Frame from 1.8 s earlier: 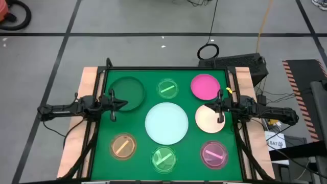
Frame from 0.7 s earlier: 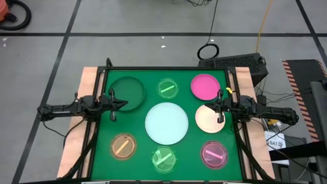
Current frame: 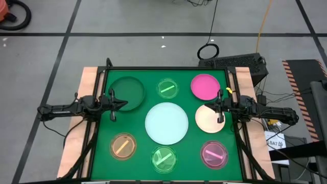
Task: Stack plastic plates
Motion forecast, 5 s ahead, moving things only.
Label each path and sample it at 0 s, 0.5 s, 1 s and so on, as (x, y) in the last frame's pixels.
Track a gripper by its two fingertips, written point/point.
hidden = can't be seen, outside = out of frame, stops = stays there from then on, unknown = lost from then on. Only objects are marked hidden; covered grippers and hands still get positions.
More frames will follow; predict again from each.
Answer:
robot's left gripper: (128, 102)/(128, 103) (128, 102)/(128, 103) (128, 102)/(128, 103) (128, 102)/(128, 103) (128, 102)/(128, 103) (128, 102)/(128, 103) (128, 102)/(128, 103) (124, 98)/(124, 98) (120, 87)/(120, 88) (136, 91)/(136, 92) (143, 98)/(143, 99)

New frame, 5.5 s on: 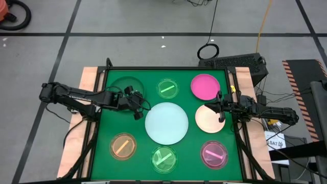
dark green plate: (127, 94) (127, 94) (127, 94) (127, 94) (127, 94) (127, 93) (129, 91) (139, 92) (155, 103) (163, 112) (165, 118)
robot's left gripper: (144, 100)/(144, 101) (141, 101)/(141, 102) (137, 102)/(139, 106) (137, 103)/(140, 109) (136, 100)/(139, 107) (138, 103)/(139, 106) (138, 104)/(138, 104) (145, 105)/(145, 105) (155, 122)/(155, 122) (158, 134)/(158, 134) (161, 138)/(161, 138)

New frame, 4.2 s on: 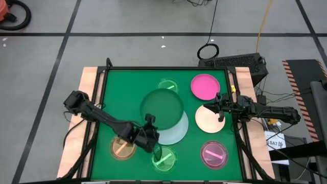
dark green plate: (161, 109) (164, 114) (166, 120) stops
robot's left gripper: (157, 128)/(157, 128) (160, 136)/(160, 136) (161, 138)/(161, 138) (162, 138)/(162, 138) (164, 136)/(163, 141) (163, 133)/(162, 138) (155, 118)/(154, 123) (147, 109)/(148, 114) (148, 112)/(149, 117) stops
robot's right gripper: (204, 106)/(204, 106) (204, 108)/(204, 108) (204, 109)/(204, 109) (204, 109)/(204, 109) (204, 109)/(204, 109) (205, 111)/(205, 110) (201, 103)/(201, 102) (195, 96)/(196, 95) (194, 95)/(196, 91) (194, 97)/(197, 93) (196, 97)/(197, 96)

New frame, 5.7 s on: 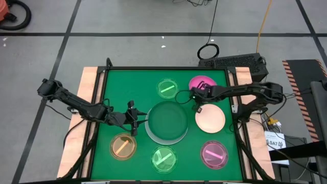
bright pink plate: (203, 88) (195, 94) (185, 102) (176, 109) (170, 117) stops
robot's right gripper: (195, 98)/(196, 98) (189, 105)/(189, 105) (185, 117)/(185, 116) (180, 125)/(180, 124) (175, 132)/(175, 131) (176, 133)/(176, 133) (174, 133)/(173, 129) (176, 135)/(174, 130) (192, 138)/(192, 132) (201, 141)/(202, 135) (203, 136)/(206, 130)

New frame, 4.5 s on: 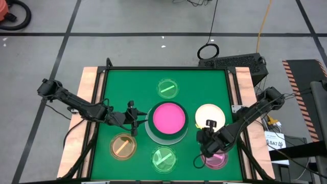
cream plate: (210, 119) (210, 118) (210, 117) (211, 117) (205, 114) (195, 108) (187, 109) (179, 109) (174, 111) (170, 116) (169, 114)
robot's left gripper: (148, 115)/(149, 120) (147, 117)/(148, 123) (147, 119)/(147, 124) (147, 120)/(147, 125) (146, 121)/(147, 126) (147, 119)/(148, 124) (149, 117)/(149, 123) (149, 117)/(149, 123) (149, 117)/(149, 123) (151, 121)/(151, 127) (152, 121)/(152, 127)
robot's right gripper: (201, 141)/(202, 135) (203, 136)/(206, 130) (205, 134)/(206, 129) (207, 131)/(207, 130) (202, 129)/(202, 129) (195, 124)/(195, 124) (189, 128)/(189, 128) (184, 124)/(184, 124) (180, 125)/(180, 125) (179, 128)/(179, 128) (176, 126)/(176, 126)

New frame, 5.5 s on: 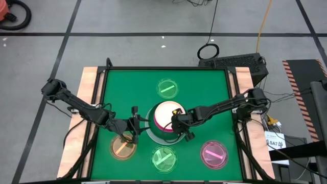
translucent orange plate: (123, 146) (123, 146) (123, 146) (123, 146) (123, 146) (123, 146) (125, 144) (130, 142) (137, 140) (148, 131) (155, 125)
robot's left gripper: (151, 121)/(151, 127) (151, 120)/(151, 126) (139, 138)/(139, 144) (132, 154)/(131, 160) (133, 152)/(132, 161) (130, 151)/(131, 158) (131, 154)/(131, 155) (131, 154)/(131, 154) (135, 154)/(135, 154) (144, 142)/(144, 142) (154, 136)/(154, 136)
robot's right gripper: (175, 128)/(175, 127) (175, 130)/(173, 125) (181, 146)/(179, 142) (186, 161)/(185, 156) (188, 162)/(186, 157) (188, 162)/(186, 157) (188, 162)/(186, 157) (187, 159)/(185, 154) (187, 159)/(186, 154) (189, 157)/(188, 152) (192, 159)/(191, 154)

